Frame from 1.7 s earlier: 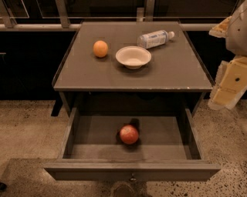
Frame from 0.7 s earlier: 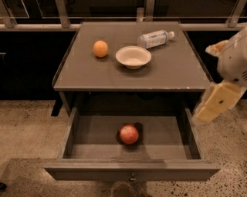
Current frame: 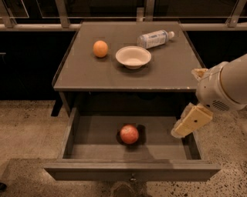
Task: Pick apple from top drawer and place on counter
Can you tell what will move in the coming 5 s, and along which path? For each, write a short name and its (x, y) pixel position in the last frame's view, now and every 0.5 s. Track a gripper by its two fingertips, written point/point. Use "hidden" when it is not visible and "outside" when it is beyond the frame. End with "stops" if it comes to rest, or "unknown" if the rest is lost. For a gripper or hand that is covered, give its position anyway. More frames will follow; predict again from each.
robot gripper: (174, 134)/(193, 72) (167, 144)/(191, 87) (152, 151)/(178, 101) (136, 153)/(163, 110) (130, 149)/(157, 109) (130, 149)/(159, 112) (127, 148)/(156, 115) (122, 148)/(151, 118) (116, 147)/(145, 120) (115, 145)/(139, 122) (116, 142)/(135, 124)

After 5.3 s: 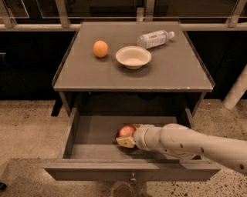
red apple: (128, 135) (132, 131) (143, 122) (158, 110) (172, 98) (178, 89) (183, 80) (186, 70) (178, 66) (172, 64) (172, 64)
robot gripper: (117, 140)/(134, 125) (121, 136)/(137, 122) (132, 127)/(148, 113) (146, 116)/(162, 100) (160, 104)/(177, 88) (165, 95)/(183, 79) (171, 85)/(189, 70) (173, 74)/(191, 61) (167, 70)/(184, 58) (161, 68)/(178, 57) (161, 68)/(178, 57)

